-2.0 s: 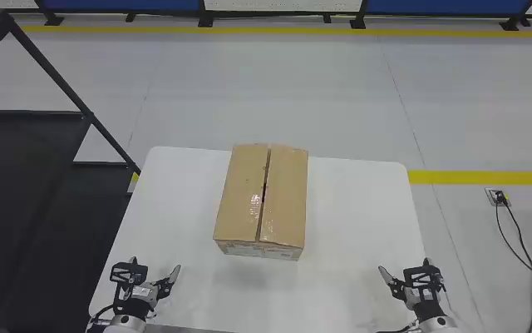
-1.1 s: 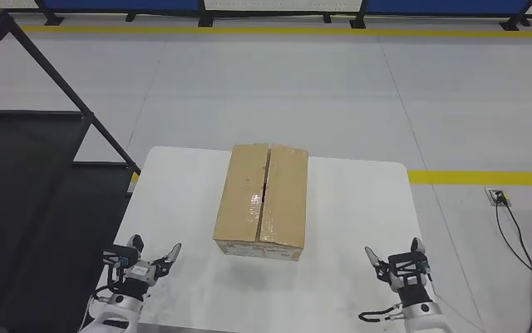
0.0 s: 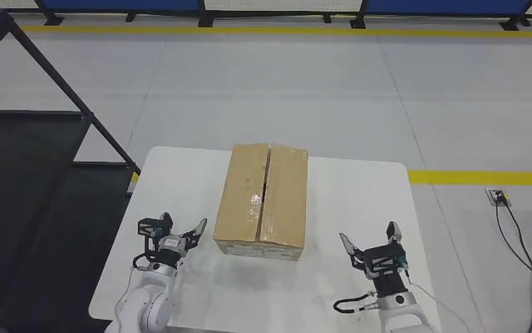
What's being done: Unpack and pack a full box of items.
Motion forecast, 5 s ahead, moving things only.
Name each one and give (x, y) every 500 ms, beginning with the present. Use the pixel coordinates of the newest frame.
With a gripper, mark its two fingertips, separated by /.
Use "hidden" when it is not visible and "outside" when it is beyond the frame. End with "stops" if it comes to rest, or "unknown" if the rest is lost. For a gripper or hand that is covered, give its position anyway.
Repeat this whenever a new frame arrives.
brown cardboard box: (262, 202) (262, 202) (270, 202) (279, 203) (287, 201) (287, 201) (287, 199) (288, 196) (291, 192) (293, 190) (296, 189)
robot's left gripper: (164, 214)/(208, 220) (174, 213)/(217, 220) (189, 213)/(232, 224) (209, 214)/(251, 231) (231, 214)/(271, 237) (173, 210)/(218, 214) (165, 212)/(210, 214) stops
robot's right gripper: (337, 236)/(394, 223) (333, 237)/(389, 222) (332, 239)/(387, 222) (331, 240)/(385, 223) (316, 254)/(369, 226) (274, 268)/(319, 232) (262, 258)/(303, 228) (272, 252)/(309, 224) (290, 246)/(331, 221) (304, 241)/(350, 218) (323, 234)/(371, 213)

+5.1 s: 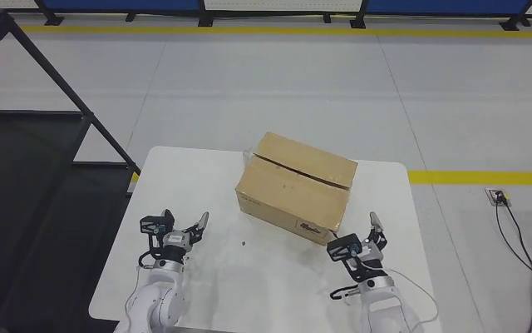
brown cardboard box: (297, 189) (297, 189) (297, 189) (297, 189) (297, 189) (300, 191) (302, 192) (304, 193) (304, 194) (296, 201) (283, 214)
robot's left gripper: (165, 212)/(210, 214) (161, 198)/(207, 201) (166, 188)/(211, 194) (189, 171)/(231, 181) (205, 169)/(245, 184) (211, 175)/(251, 192) (212, 184)/(253, 202) (199, 183)/(241, 199) (183, 184)/(226, 195) (175, 186)/(218, 195) (164, 192)/(208, 197)
robot's right gripper: (327, 232)/(377, 212) (321, 232)/(377, 207) (321, 222)/(374, 202) (338, 198)/(374, 191) (347, 200)/(372, 194) (352, 188)/(364, 188) (357, 191)/(356, 190) (348, 203)/(350, 196) (337, 201)/(337, 201) (325, 211)/(325, 211) (310, 225)/(310, 225)

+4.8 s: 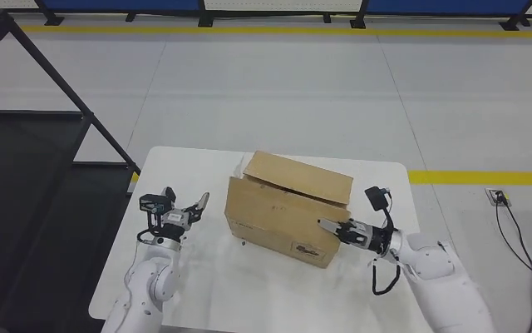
brown cardboard box: (289, 209) (274, 221) (275, 222) (278, 223) (278, 224) (278, 224) (278, 224) (274, 225) stops
robot's left gripper: (167, 189)/(210, 194) (167, 196)/(210, 201) (173, 208)/(215, 216) (183, 214)/(225, 228) (172, 213)/(215, 224) (166, 207)/(210, 215) (163, 201)/(209, 209) (166, 197)/(212, 207) (169, 191)/(217, 203) (148, 188)/(199, 198) (155, 187)/(204, 201)
robot's right gripper: (317, 220)/(317, 219) (305, 232)/(305, 232) (316, 247)/(313, 222) (336, 227)/(341, 200) (336, 213)/(363, 187) (335, 220)/(374, 187) (329, 238)/(347, 206) (333, 256)/(332, 216) (344, 278)/(332, 226) (348, 301)/(333, 239) (351, 319)/(334, 247)

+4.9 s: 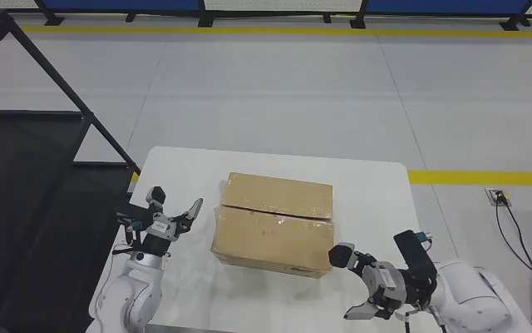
robot's left gripper: (154, 187)/(204, 201) (155, 187)/(204, 201) (148, 189)/(198, 201) (148, 190)/(197, 202) (164, 192)/(210, 213) (160, 195)/(203, 223) (156, 194)/(200, 221) (159, 192)/(203, 217) (194, 220)/(221, 267) (204, 234)/(226, 283) (204, 234)/(226, 283)
robot's right gripper: (349, 321)/(330, 249) (350, 310)/(335, 243) (337, 236)/(338, 222) (333, 236)/(328, 225) (358, 267)/(317, 247) (353, 261)/(331, 240) (336, 237)/(332, 225) (342, 272)/(313, 251) (321, 314)/(307, 285) (336, 257)/(312, 240) (330, 231)/(312, 235)

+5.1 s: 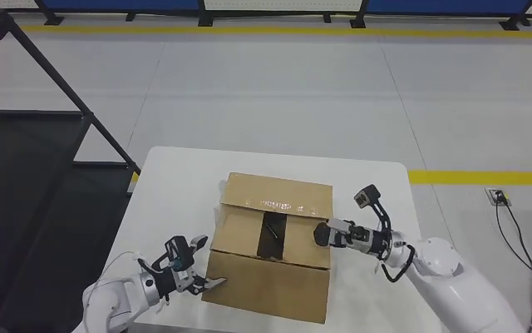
robot's left gripper: (204, 234)/(226, 283) (204, 234)/(226, 283) (204, 234)/(226, 283) (204, 234)/(226, 283) (204, 235)/(227, 282) (175, 221)/(202, 265) (171, 214)/(209, 241) (188, 216)/(223, 248) (182, 216)/(219, 246) (168, 216)/(208, 241) (183, 204)/(219, 226)
robot's right gripper: (329, 220)/(315, 233) (329, 195)/(316, 217) (329, 151)/(318, 174) (313, 145)/(318, 165) (316, 149)/(322, 169) (307, 152)/(305, 167) (271, 195)/(281, 206) (262, 204)/(277, 217) (255, 205)/(266, 221) (254, 194)/(255, 214) (249, 194)/(251, 211)

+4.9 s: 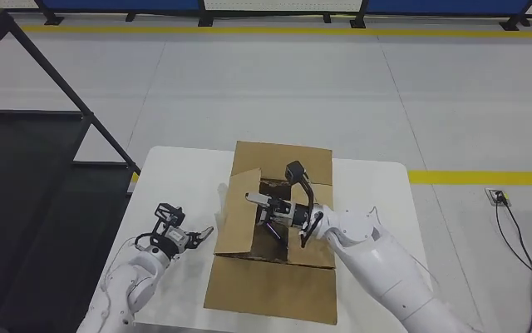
robot's left gripper: (178, 208)/(215, 230) (188, 198)/(222, 220) (170, 194)/(208, 210) (176, 203)/(213, 224) (192, 198)/(227, 218) (169, 195)/(208, 212) (155, 209)/(195, 227) (167, 208)/(207, 232) (127, 213)/(171, 228) (103, 212)/(152, 231) (146, 214)/(188, 240)
robot's right gripper: (248, 194)/(250, 211) (250, 194)/(251, 211) (246, 195)/(248, 212) (244, 196)/(246, 212) (240, 200)/(242, 215) (245, 201)/(246, 217) (246, 199)/(246, 215) (236, 200)/(239, 211) (202, 212)/(214, 212) (178, 229)/(201, 222) (178, 226)/(196, 217)

